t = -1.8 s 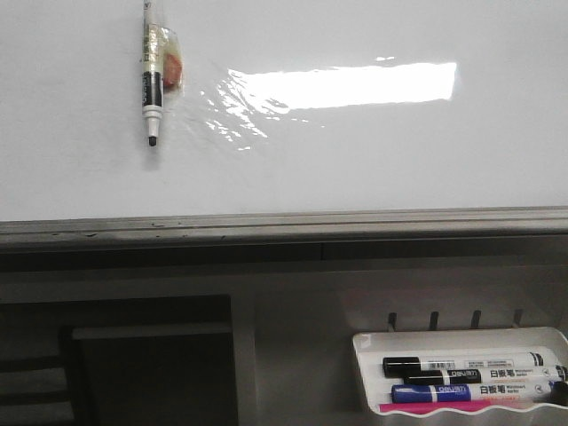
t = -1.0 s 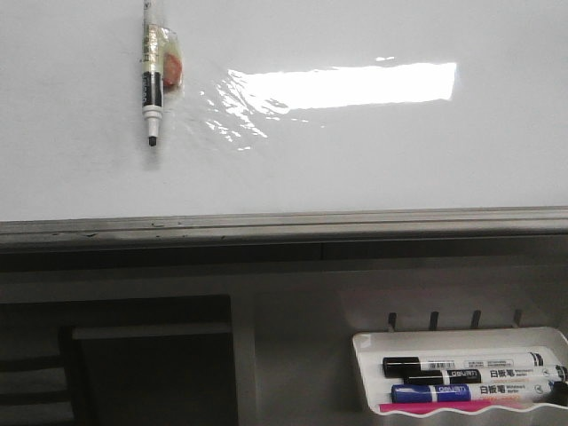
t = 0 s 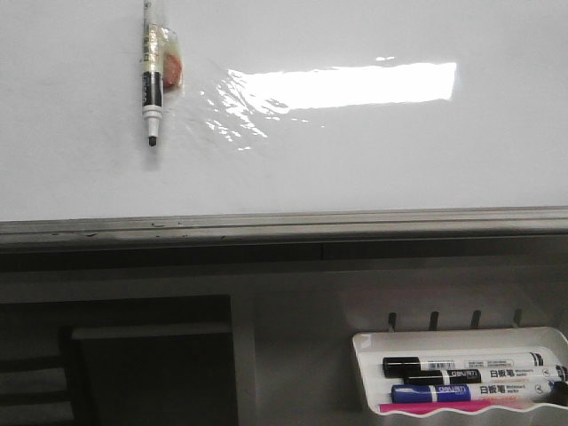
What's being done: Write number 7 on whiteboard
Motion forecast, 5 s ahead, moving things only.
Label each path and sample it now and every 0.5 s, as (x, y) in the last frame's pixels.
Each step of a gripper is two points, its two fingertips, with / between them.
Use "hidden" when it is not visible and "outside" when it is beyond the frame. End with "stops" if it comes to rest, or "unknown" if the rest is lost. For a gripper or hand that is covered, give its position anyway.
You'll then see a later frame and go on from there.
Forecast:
black marker with taped red magnet: (157, 65) (157, 65) (157, 65) (157, 65) (157, 65) (157, 65) (167, 67) (185, 66) (311, 75) (358, 75) hidden
left gripper: outside outside outside outside (31, 31)/(0, 58) (167, 91)/(94, 107) (176, 102)/(142, 104) (191, 103)/(176, 102) (296, 144)/(275, 130) (330, 154)/(312, 133) outside
right gripper: outside outside outside outside outside outside outside outside (524, 0)/(541, 9) (383, 0)/(424, 78) outside

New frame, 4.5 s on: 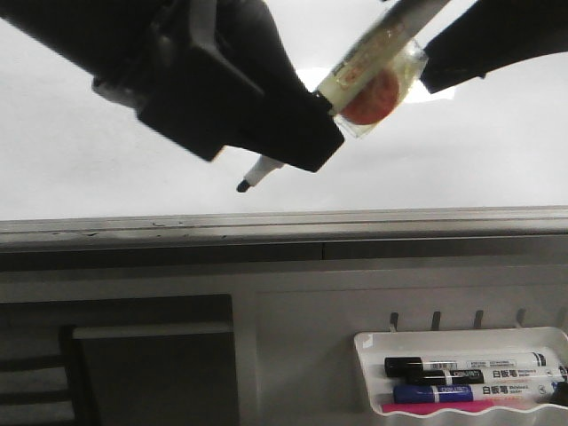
black marker with taped red magnet: (358, 75) hidden hidden hidden hidden (352, 11) (379, 9) (380, 69) (365, 82) (360, 36) (361, 30)
left gripper: (330, 154)/(312, 133) outside outside outside outside outside outside outside outside (264, 57)/(233, 49) (298, 73)/(270, 64)
right gripper: (383, 0)/(424, 78) outside outside outside outside (382, 0)/(389, 0) (408, 0)/(415, 0) (400, 48)/(414, 56) outside outside outside

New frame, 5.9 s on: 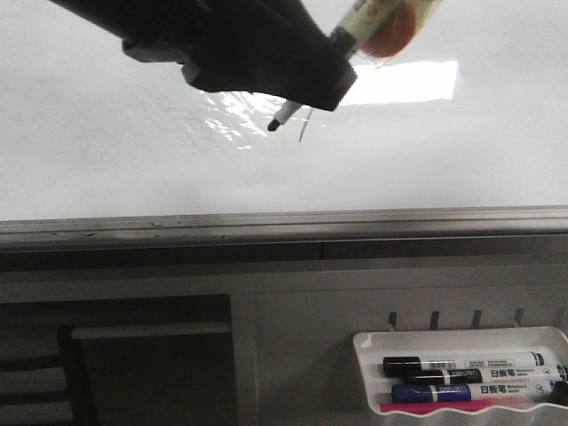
black marker with taped red magnet: (364, 37) (226, 39) (122, 42) (142, 53) (139, 60) stops
left gripper: (345, 92)/(325, 80) (227, 82)/(208, 77) (138, 76)/(121, 79) (164, 81)/(135, 89) (181, 52)/(109, 77) outside outside outside outside outside outside

